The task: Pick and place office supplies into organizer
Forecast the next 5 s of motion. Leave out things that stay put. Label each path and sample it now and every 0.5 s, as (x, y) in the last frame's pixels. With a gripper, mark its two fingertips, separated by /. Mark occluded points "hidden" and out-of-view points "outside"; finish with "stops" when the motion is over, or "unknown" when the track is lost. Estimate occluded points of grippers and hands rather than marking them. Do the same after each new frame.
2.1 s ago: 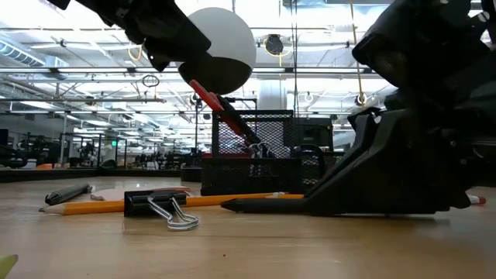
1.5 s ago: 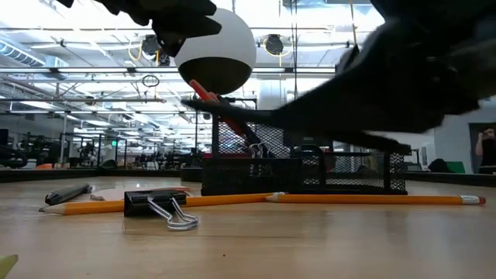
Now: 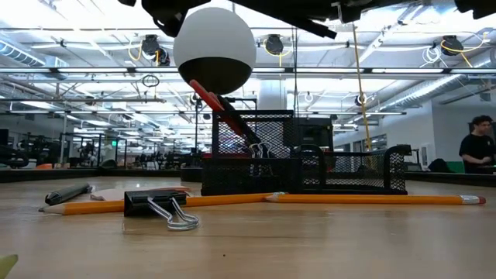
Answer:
black pen: (259, 6) (253, 10) (248, 15) (240, 28) (230, 46) (233, 76) (250, 131) stops
robot's left gripper: outside (216, 13)/outside (215, 7)/(213, 3) (216, 16)/(214, 12) (215, 51)/(215, 49) (211, 59)/(211, 57) (227, 97)/(227, 95) (236, 87)/(236, 74) (251, 6)/outside outside outside
robot's right gripper: (248, 6)/(249, 6) (236, 9)/(237, 10) (235, 13)/(236, 14) outside outside outside outside (319, 14)/(325, 17) (380, 95)/(370, 104) (432, 141)/(411, 149) (462, 187)/(439, 190)

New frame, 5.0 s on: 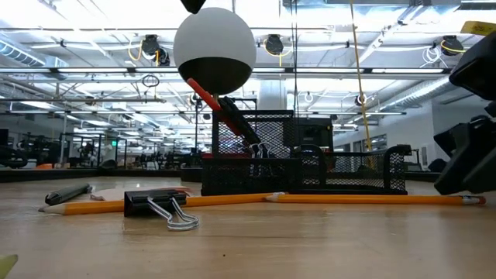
yellow pencil: (375, 199) (383, 200) (388, 202) (393, 203) (387, 205) (380, 207) (372, 208) (370, 208) (369, 208) (357, 208) (353, 191)
yellow pencil: (164, 204) (163, 204) (147, 205) (132, 207) stops
robot's left gripper: outside outside outside outside outside (209, 12)/outside (213, 12)/outside (212, 12)/outside (216, 6)/outside stops
robot's right gripper: (462, 187)/(439, 190) (457, 206)/(438, 204) (452, 235)/(444, 232) (454, 227)/(452, 226) (430, 185)/(429, 185) (398, 116)/(397, 117) (421, 122)/(406, 130) (421, 203)/(385, 202) (422, 274)/(399, 259) (405, 263)/(403, 261) (381, 195)/(379, 195)

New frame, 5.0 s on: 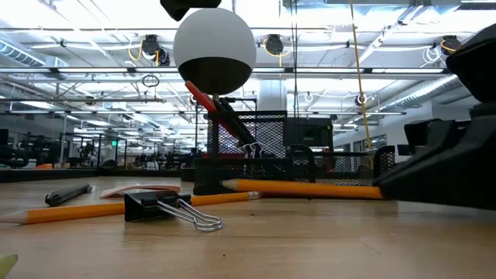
yellow pencil: (353, 191) (341, 137) (322, 73) (299, 25) (294, 23) (288, 22) (281, 34) (273, 46) (240, 39) (223, 61) (222, 93)
robot's left gripper: (218, 5)/outside (216, 5)/outside (218, 2)/outside (239, 24)/outside (246, 15)/outside (244, 21)/outside (242, 9)/(240, 4) (231, 41)/(230, 39) (205, 29)/(205, 28) (185, 41)/(184, 39) (193, 72)/(192, 70)
robot's right gripper: (381, 195)/(379, 195) (357, 145)/(356, 144) (328, 78)/(328, 78) (310, 32)/(310, 32) (304, 40)/(304, 40) (304, 32)/(304, 32) (304, 30)/(304, 31) (314, 16)/(314, 20) outside/(333, 8) outside outside

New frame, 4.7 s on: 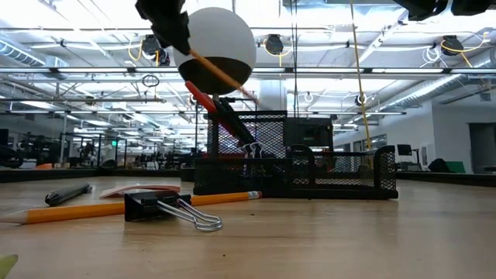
yellow pencil: (215, 71) (227, 108) (231, 122) stops
black binder clip: (167, 210) (167, 210) (167, 210) (167, 210) (167, 210) (163, 210) (155, 210) (147, 209) (138, 210) (128, 212) (125, 170)
robot's left gripper: (187, 53)/(187, 51) (203, 70)/(201, 64) (200, 55)/(194, 40) outside outside outside outside stops
robot's right gripper: outside outside (328, 9)/(317, 27) (284, 10)/(272, 40) (255, 79)/(251, 99) (143, 135)/(163, 146) (171, 178)/(193, 181) (172, 192)/(192, 192) (165, 221)/(182, 219) (173, 224)/(173, 224) (164, 194)/(164, 194)

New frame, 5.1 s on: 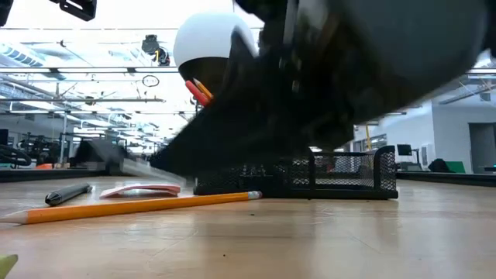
yellow pencil: (129, 207) (129, 207) (129, 207) (129, 207) (129, 207) (129, 207) (129, 207) (129, 207) (129, 207) (129, 207) (145, 211)
black binder clip: (124, 161) (141, 125) (201, 89) (211, 137) (216, 163) (225, 179) (225, 179) (225, 179) (226, 179) stops
robot's right gripper: (164, 169)/(164, 169) (175, 137)/(175, 137) (219, 94)/(220, 94) (223, 129)/(223, 129) (234, 138)/(239, 135) (226, 129)/(233, 125) (181, 128)/(184, 130) (213, 188)/(211, 184) (207, 180)/(206, 175) (216, 189)/(214, 183) (231, 233)/(231, 228)

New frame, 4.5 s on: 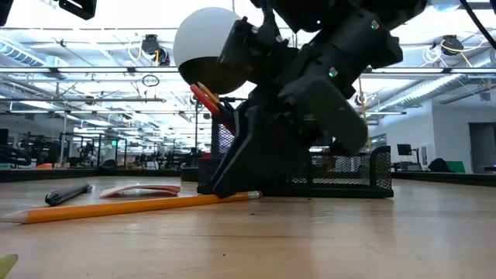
yellow pencil: (129, 207) (145, 211) (161, 215) (174, 218) (173, 218) (177, 218) (204, 217) (212, 176) (200, 76) (199, 9) (102, 80)
robot's left gripper: outside outside outside outside outside outside outside outside outside outside (136, 16)/outside
robot's right gripper: (216, 189)/(214, 183) (231, 233)/(231, 228) (262, 247)/(262, 246) (254, 241)/(255, 236) outside/(314, 275) outside outside (260, 202)/(260, 201) (219, 59)/(219, 60) outside (204, 3)/(205, 4)

